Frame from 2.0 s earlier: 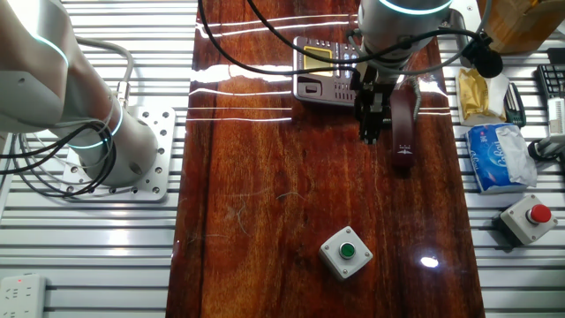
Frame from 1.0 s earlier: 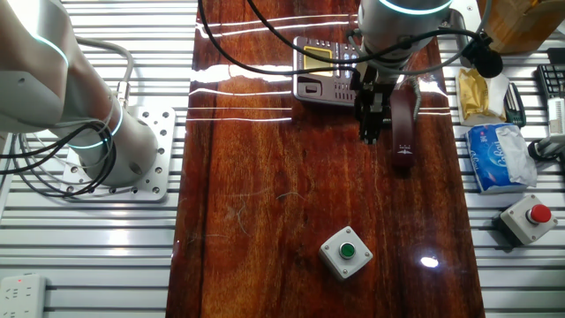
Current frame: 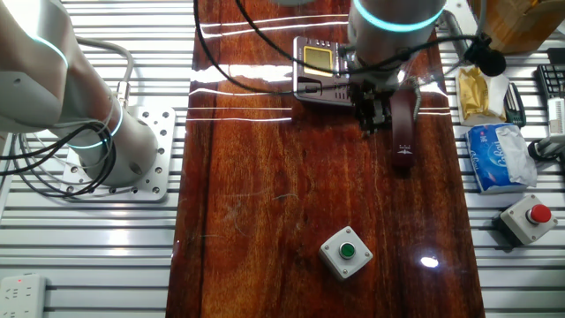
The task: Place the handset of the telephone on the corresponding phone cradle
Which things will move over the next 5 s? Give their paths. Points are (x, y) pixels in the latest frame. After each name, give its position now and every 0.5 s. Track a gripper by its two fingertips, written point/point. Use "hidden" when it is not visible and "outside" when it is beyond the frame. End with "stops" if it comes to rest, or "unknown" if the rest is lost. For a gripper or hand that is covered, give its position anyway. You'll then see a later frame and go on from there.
gripper: (357, 111)/(363, 127) (360, 118)/(360, 118) (360, 119)/(360, 119) (360, 119)/(360, 119) (360, 119)/(360, 119) (375, 116)/(375, 116) (429, 101)/(429, 101) (445, 85)/(445, 85) (442, 87)/(442, 87) (439, 98)/(439, 98) (426, 97)/(441, 101)

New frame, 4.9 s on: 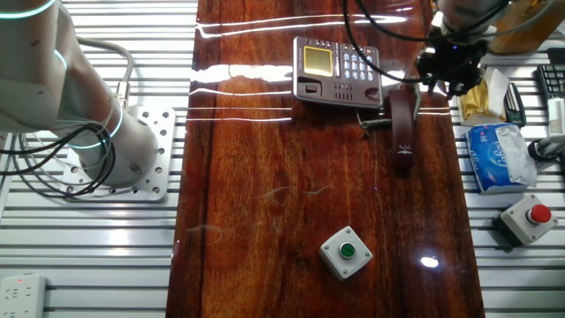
gripper: (434, 97)/(441, 99) (415, 101)/(434, 106) (407, 98)/(426, 102) (395, 100)/(418, 105) (388, 105)/(416, 110) (387, 112)/(414, 116) (387, 118)/(414, 123) (385, 121)/(412, 125) (386, 118)/(422, 123) stops

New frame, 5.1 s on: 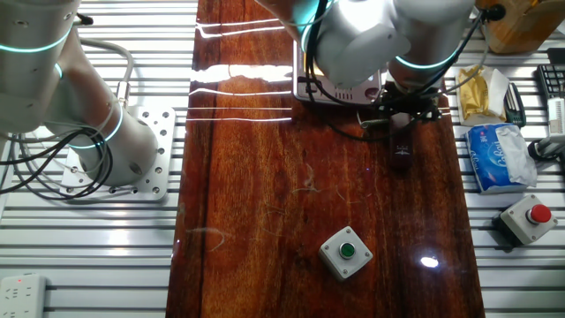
dark red telephone handset: (401, 128) (403, 128) (403, 128) (404, 125) (403, 121) (399, 116) (396, 108) (389, 97) (386, 87) (385, 83) (384, 83)
gripper: (385, 119)/(420, 124) (387, 119)/(418, 124) (392, 120)/(412, 123) (396, 119)/(416, 123) (396, 114)/(417, 121) (396, 104)/(415, 115) (399, 94)/(414, 110) (397, 88)/(405, 107) (396, 80)/(397, 100) stops

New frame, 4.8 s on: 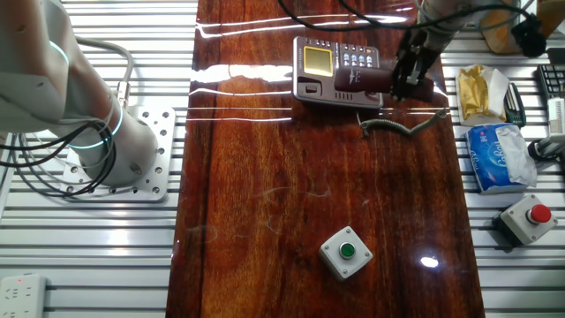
dark red telephone handset: (384, 82) (384, 84) (383, 85) (383, 85) (383, 85) (382, 86) (382, 87) (382, 88) (381, 88) (380, 85) (369, 77)
gripper: (396, 79)/(392, 98) (394, 79)/(394, 98) (394, 79)/(395, 98) (393, 79)/(394, 99) (393, 79)/(395, 99) (392, 79)/(394, 99) (390, 80)/(396, 99) (390, 80)/(399, 98) (390, 79)/(398, 98) (388, 79)/(392, 98) (377, 70)/(376, 89)

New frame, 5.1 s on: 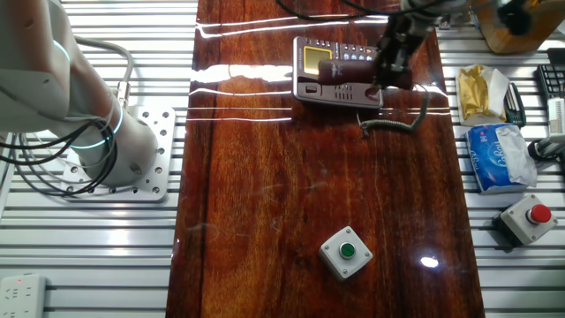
dark red telephone handset: (365, 74) (360, 75) (354, 75) (349, 76) (344, 77) (338, 77) (336, 78) (336, 79) (337, 80) (339, 81) (343, 82)
gripper: (374, 69)/(372, 87) (369, 65)/(366, 82) (364, 70)/(362, 87) (358, 74)/(357, 91) (350, 74)/(349, 91) (347, 74)/(346, 91) (346, 75)/(346, 91) (346, 75)/(346, 91) (347, 77)/(347, 93) (353, 79)/(353, 95) (354, 79)/(354, 96)

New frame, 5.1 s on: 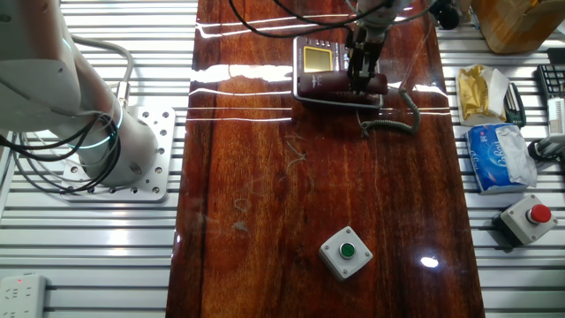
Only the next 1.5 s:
gripper: (354, 79)/(354, 96) (354, 79)/(355, 97) (353, 74)/(356, 103) (351, 65)/(359, 95)

